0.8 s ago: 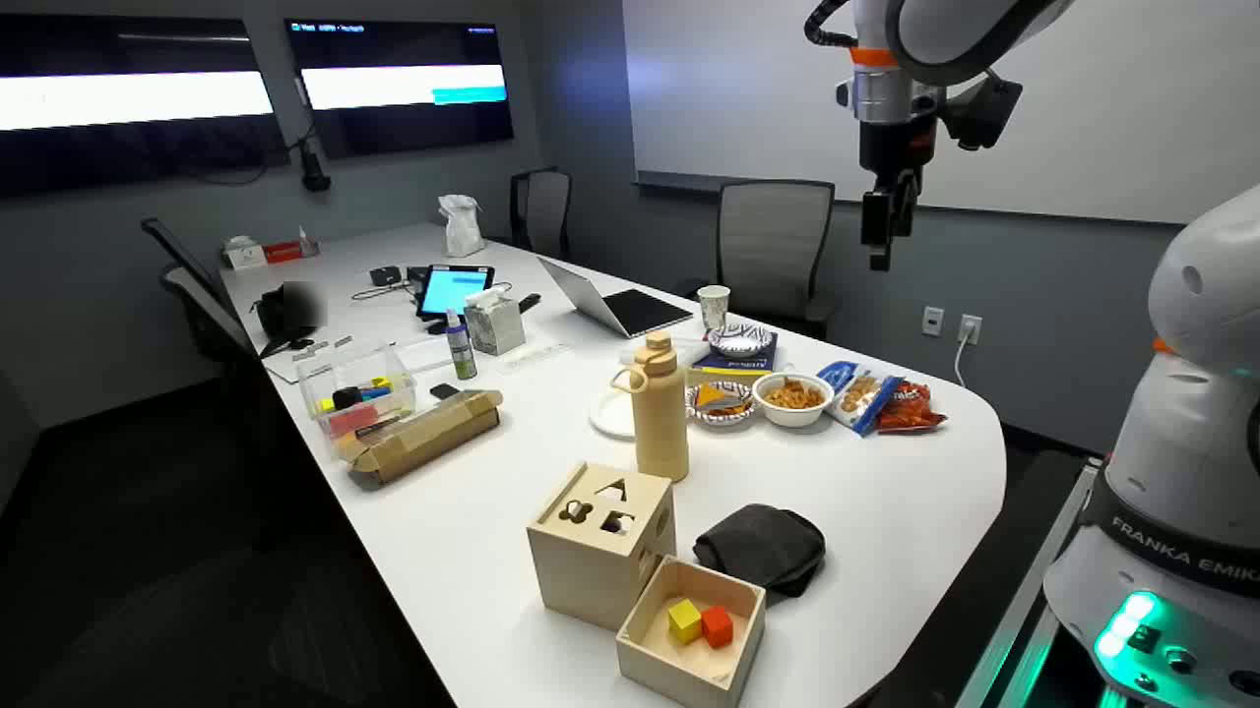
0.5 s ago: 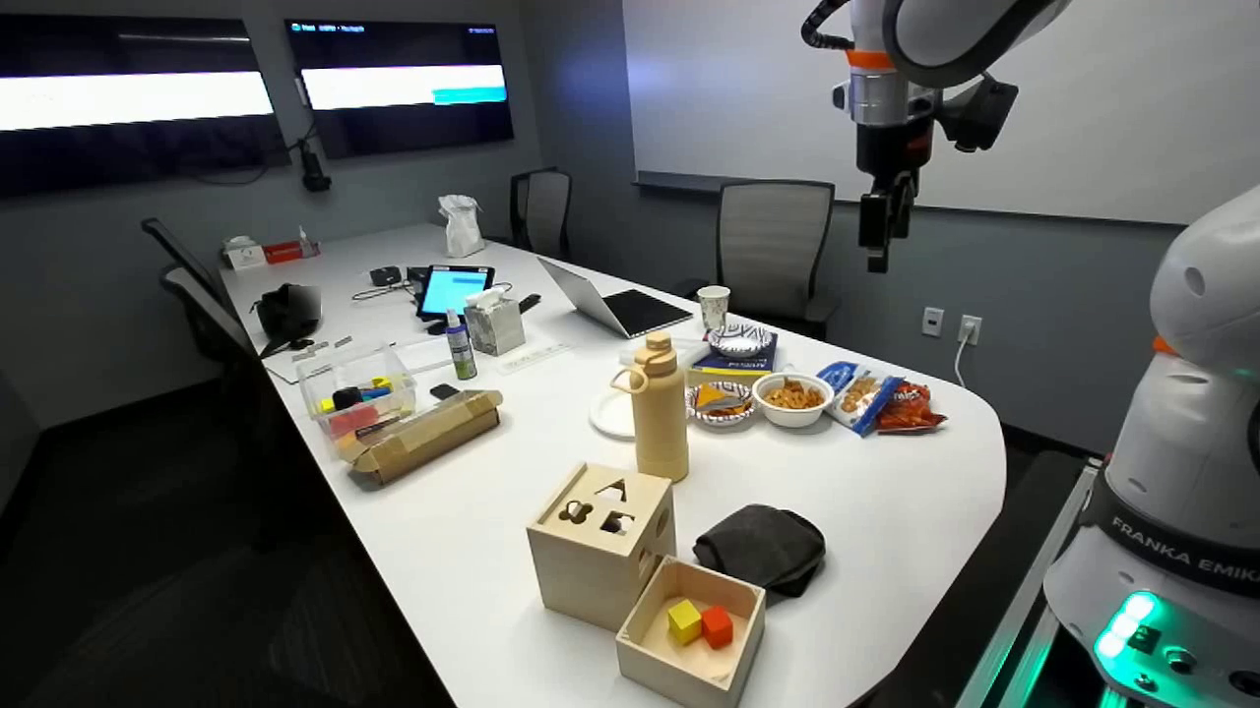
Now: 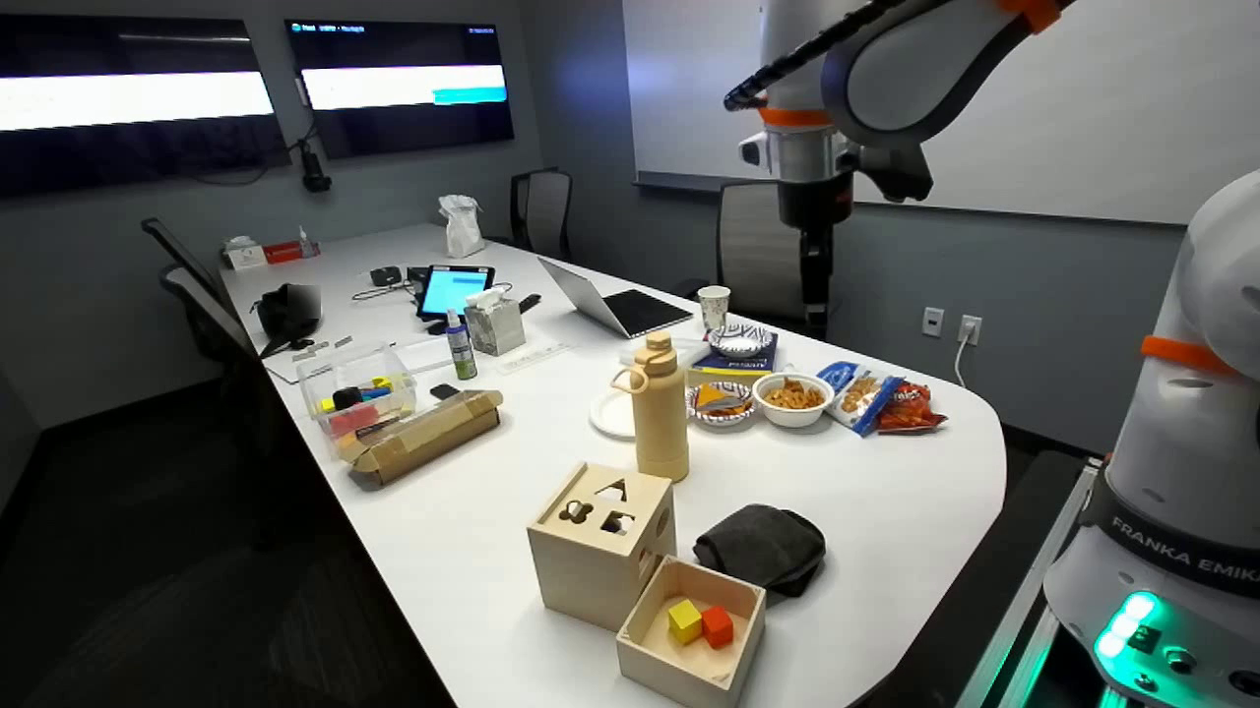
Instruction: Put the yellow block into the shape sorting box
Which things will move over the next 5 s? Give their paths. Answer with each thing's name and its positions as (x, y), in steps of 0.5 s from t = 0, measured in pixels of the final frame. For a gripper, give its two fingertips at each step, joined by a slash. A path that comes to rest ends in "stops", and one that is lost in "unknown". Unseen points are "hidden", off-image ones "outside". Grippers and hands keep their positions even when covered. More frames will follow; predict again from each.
yellow block: (685, 621) (685, 621) (685, 621) (685, 621) (685, 621) (685, 621) (684, 621) (683, 618) (683, 612) (689, 617) (694, 580)
gripper: (820, 282)/(819, 321) (763, 347)/(772, 392) (718, 438)/(737, 492) (692, 507)/(712, 563) (675, 557)/(700, 613) (673, 590)/(702, 646) (672, 590)/(699, 645) (672, 597)/(693, 644) (670, 603)/(679, 624) (675, 606)/(685, 628) (689, 586)/(699, 609)

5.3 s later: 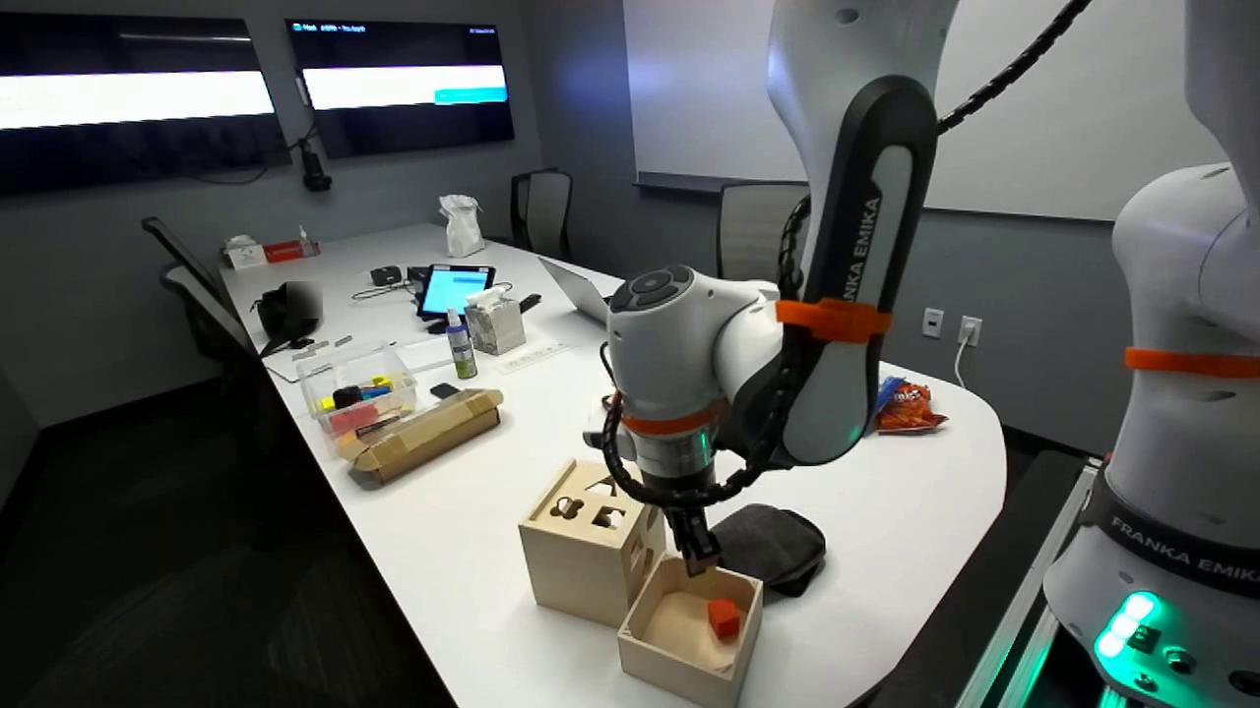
yellow block: (697, 559) (656, 501) (627, 481) (613, 482) (610, 500) (604, 507) (601, 505) (601, 505) (602, 505) (605, 509) (614, 519)
gripper: (684, 550)/(696, 572) (642, 484)/(659, 502) (606, 472)/(627, 487) (598, 479)/(621, 490) (600, 503)/(622, 512) (591, 505)/(614, 514) (588, 503)/(610, 512) (588, 504)/(611, 512) (589, 505)/(612, 513) (591, 508)/(615, 515) (605, 521)/(629, 528)

